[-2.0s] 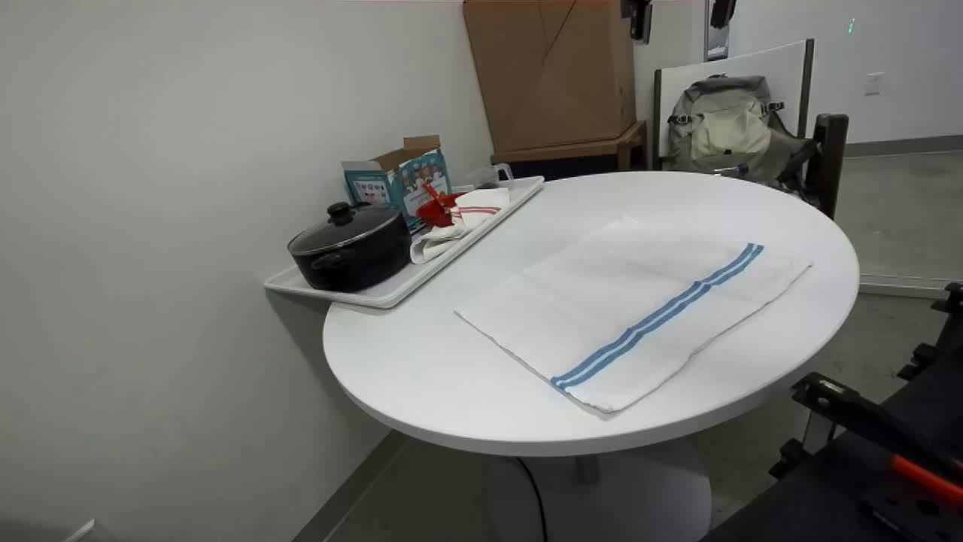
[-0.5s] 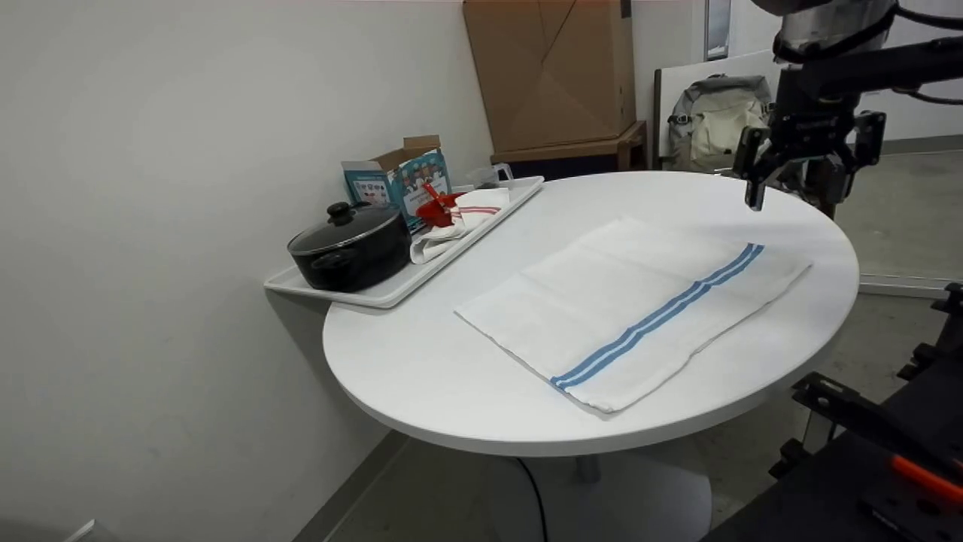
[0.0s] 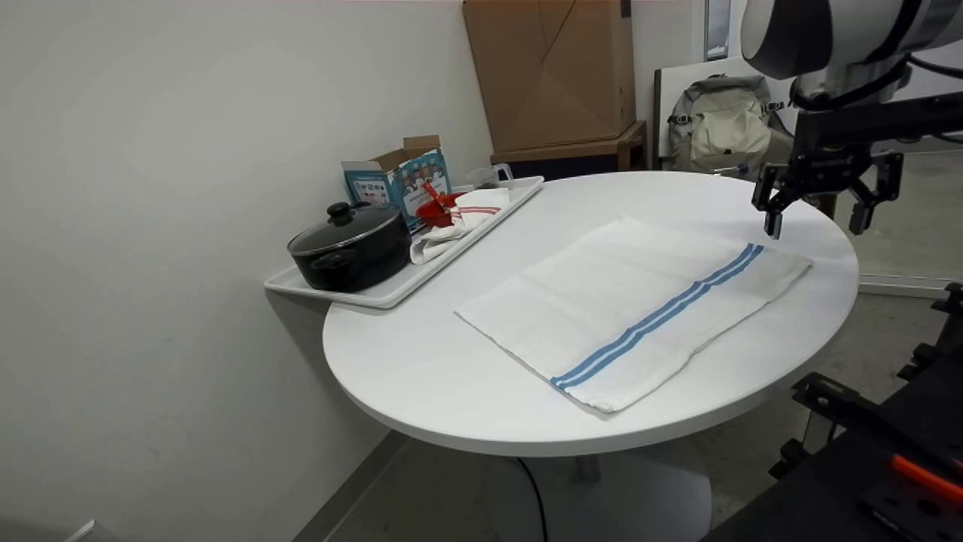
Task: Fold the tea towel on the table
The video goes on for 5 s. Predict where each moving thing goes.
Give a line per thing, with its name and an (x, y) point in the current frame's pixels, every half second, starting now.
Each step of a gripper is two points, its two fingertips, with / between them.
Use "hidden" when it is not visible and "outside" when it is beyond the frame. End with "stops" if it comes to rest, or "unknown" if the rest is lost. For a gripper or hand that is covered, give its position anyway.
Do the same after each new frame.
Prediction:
white tea towel with blue stripes: (632, 310) (632, 310) (630, 309) (625, 309) (617, 319) (609, 329) (602, 348) (600, 395) (617, 366) (621, 349) (625, 332)
gripper: (850, 232)/(775, 238) (809, 263)/(761, 266) (773, 268)/(766, 269) (743, 267)/(743, 267) (716, 230)/(716, 230) (669, 259)/(669, 259) (626, 361)/(626, 361) (650, 439)/(640, 446) (673, 395)/(631, 416) (694, 324)/(640, 339) (706, 253)/(655, 264)

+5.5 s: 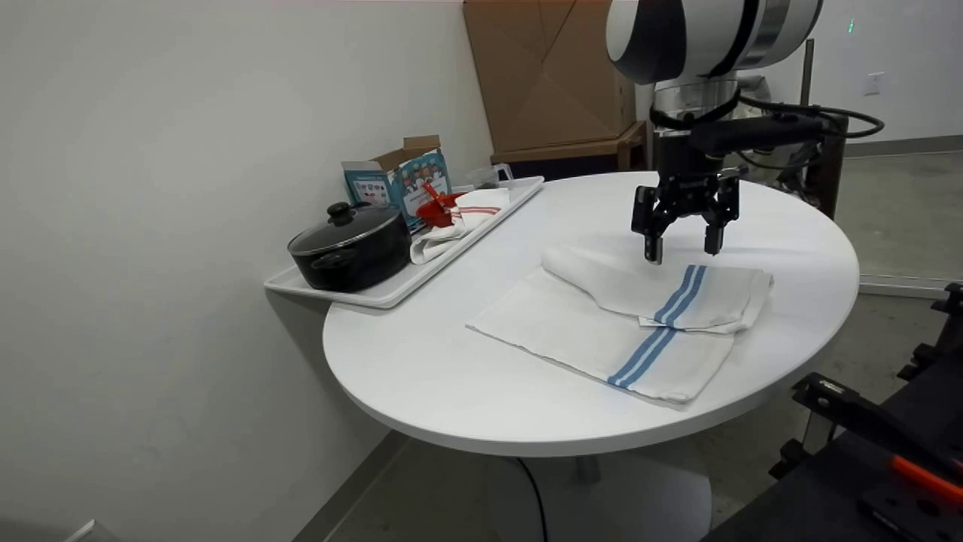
white tea towel with blue stripes: (629, 316) (629, 316) (629, 316) (629, 316) (629, 315) (627, 311) (617, 288) (621, 263) (644, 245) (675, 232) (693, 227)
gripper: (709, 254)/(657, 265) (693, 239)/(642, 251) (702, 334)/(661, 371) (700, 374)/(669, 428) (693, 383)/(674, 418) (684, 394)/(680, 403) (661, 327)/(656, 330) (673, 238)/(668, 238) (717, 223)/(711, 223) (754, 199)/(748, 198) (775, 188)/(769, 187)

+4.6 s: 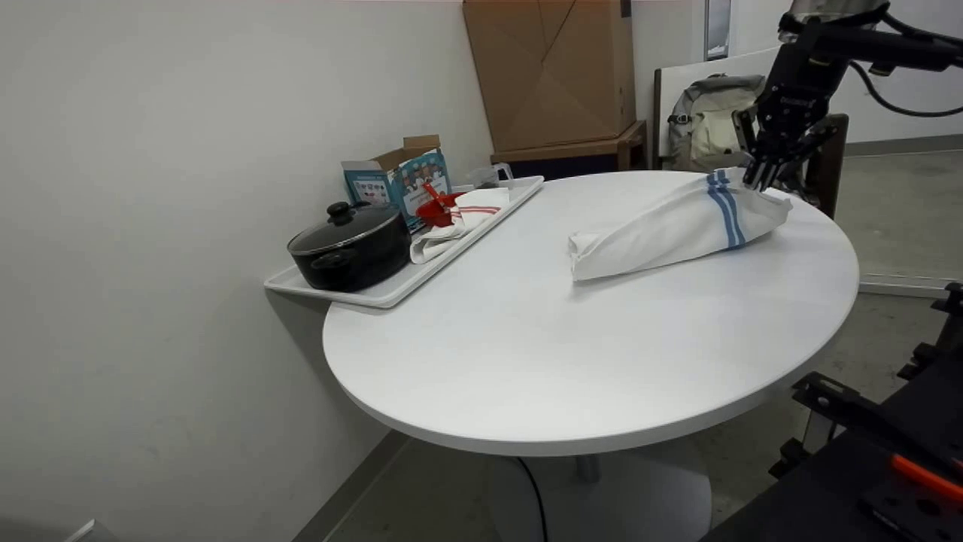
white tea towel with blue stripes: (682, 229) (696, 226) (698, 232) (699, 234) (701, 234) (701, 233) (701, 233) (701, 233) (701, 233) (705, 231) (711, 226)
gripper: (759, 192)/(753, 191) (777, 195)/(771, 193) (768, 219)/(762, 217) (773, 219)/(738, 211) (786, 195)/(726, 185) (814, 165)/(749, 161) (829, 170)/(763, 166) (843, 194)/(777, 192) (817, 218)/(764, 216) (798, 221)/(780, 220) (792, 202)/(787, 202)

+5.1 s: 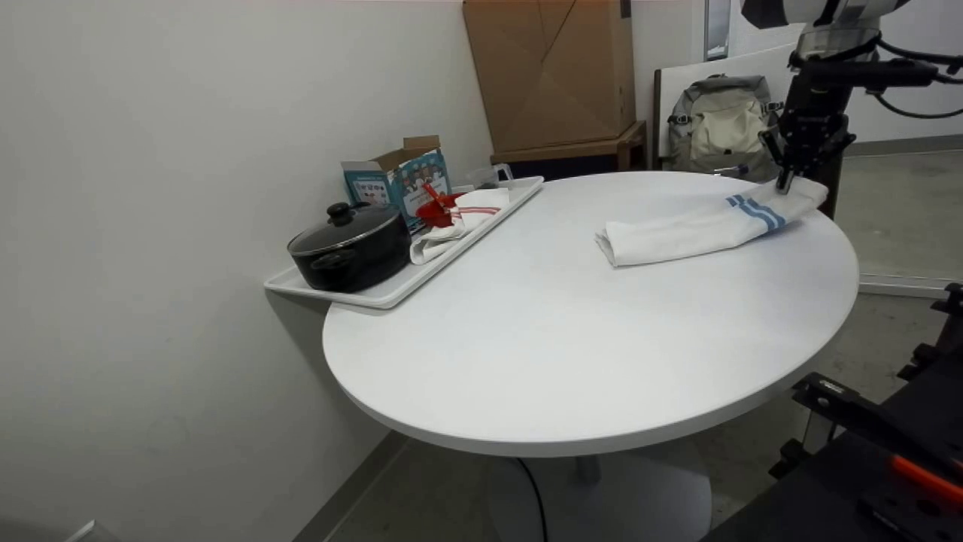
white tea towel with blue stripes: (712, 226) (721, 202) (708, 196) (683, 201) (668, 204) (646, 222) (623, 229) (616, 232) (606, 235) (596, 237) (588, 239)
gripper: (792, 195)/(786, 195) (788, 135)/(782, 134) (748, 122)/(743, 122) (713, 132)/(708, 132) (695, 131)/(690, 131) (660, 165)/(655, 166) (623, 189)/(618, 191) (620, 197)/(615, 199) (613, 229)/(609, 231) (592, 225)/(586, 227) (588, 203)/(559, 214)

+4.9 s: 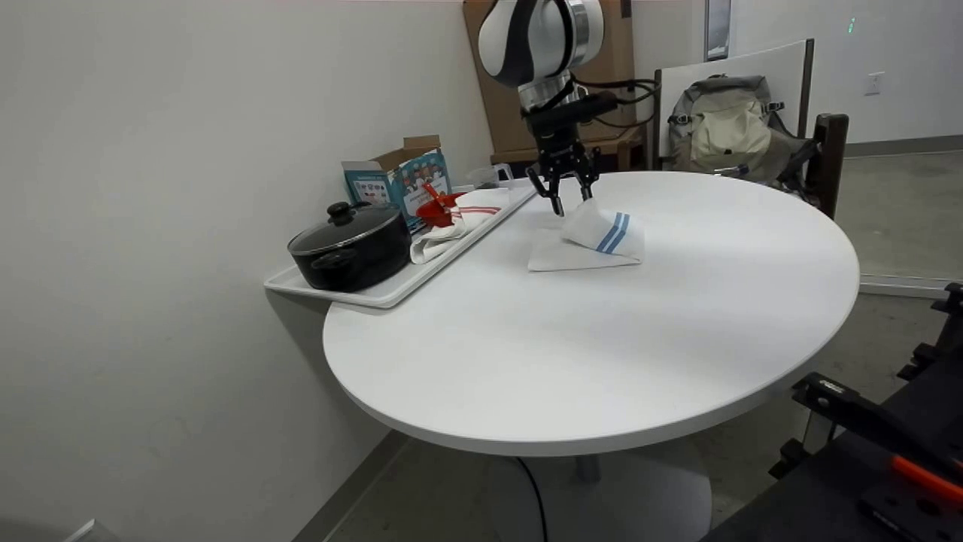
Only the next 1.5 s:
gripper: (588, 207)/(564, 216) (578, 198)/(534, 209) (553, 176)/(506, 182) (591, 157)/(541, 166)

